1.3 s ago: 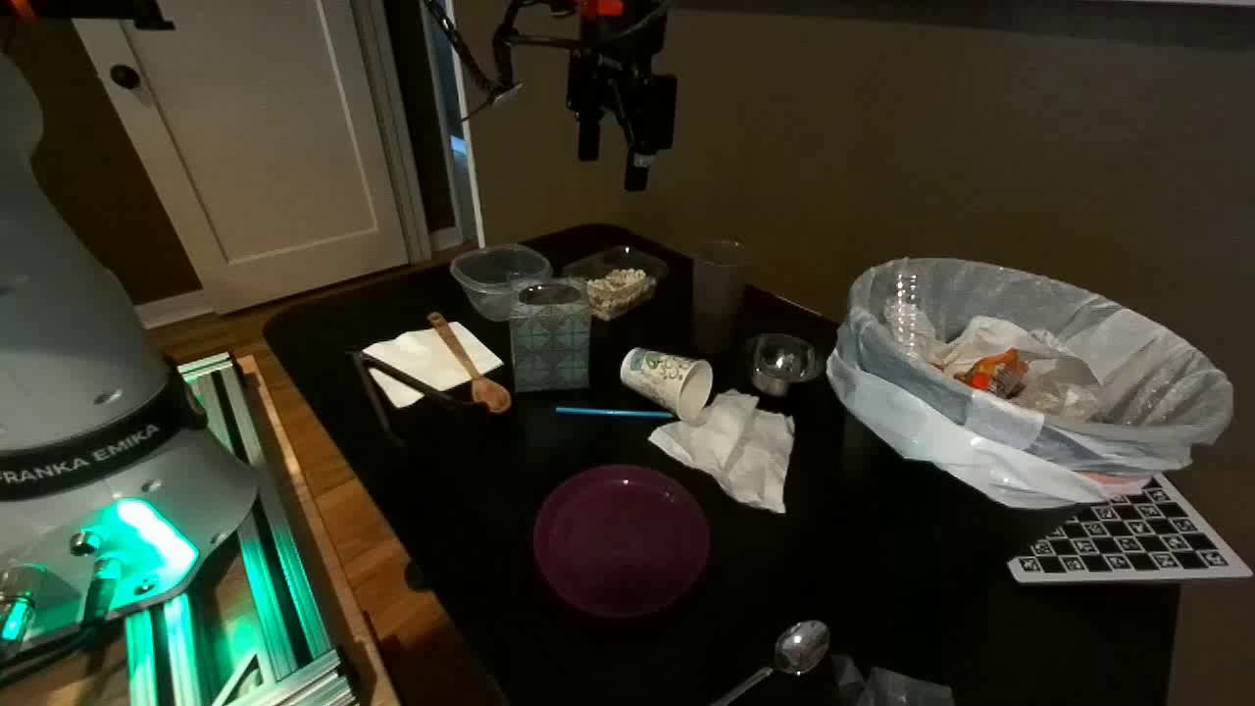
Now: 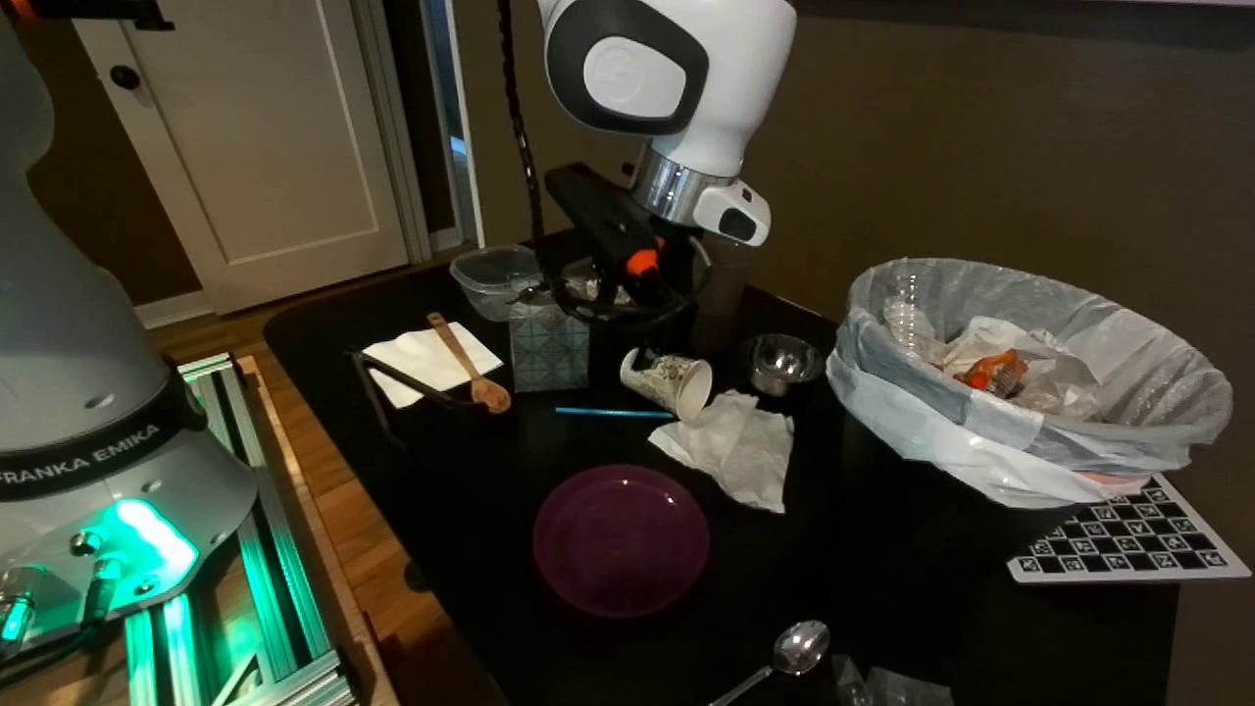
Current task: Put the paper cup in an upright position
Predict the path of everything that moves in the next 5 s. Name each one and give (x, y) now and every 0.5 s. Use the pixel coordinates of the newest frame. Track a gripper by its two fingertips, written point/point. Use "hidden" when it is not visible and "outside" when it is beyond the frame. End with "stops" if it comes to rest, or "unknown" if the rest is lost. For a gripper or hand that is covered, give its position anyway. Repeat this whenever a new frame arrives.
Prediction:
white patterned paper cup: (665, 382) (665, 382) (665, 382) (665, 382) (665, 382) (664, 379) (678, 359) stops
gripper: (640, 367)/(602, 317) (646, 366)/(612, 314) (668, 379)/(632, 326) (695, 387)/(657, 337) (696, 384)/(667, 340) (684, 372)/(675, 357) (680, 335)/(678, 332) (669, 328)/(666, 326) (656, 328)/(653, 327) (667, 345)/(645, 341) (716, 324)/(665, 313)

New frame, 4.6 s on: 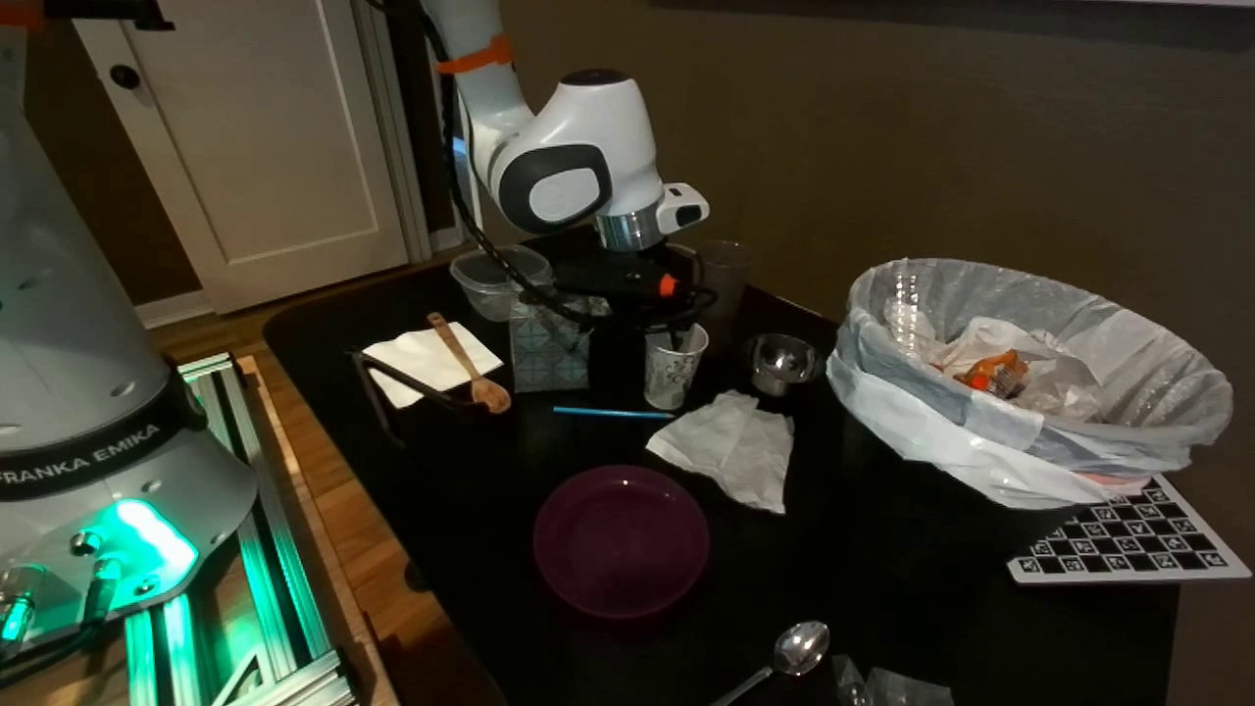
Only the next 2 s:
gripper: (676, 344)/(648, 339) (721, 317)/(667, 303) (719, 297)/(670, 272) (728, 288)/(686, 254) (719, 272)/(682, 234)

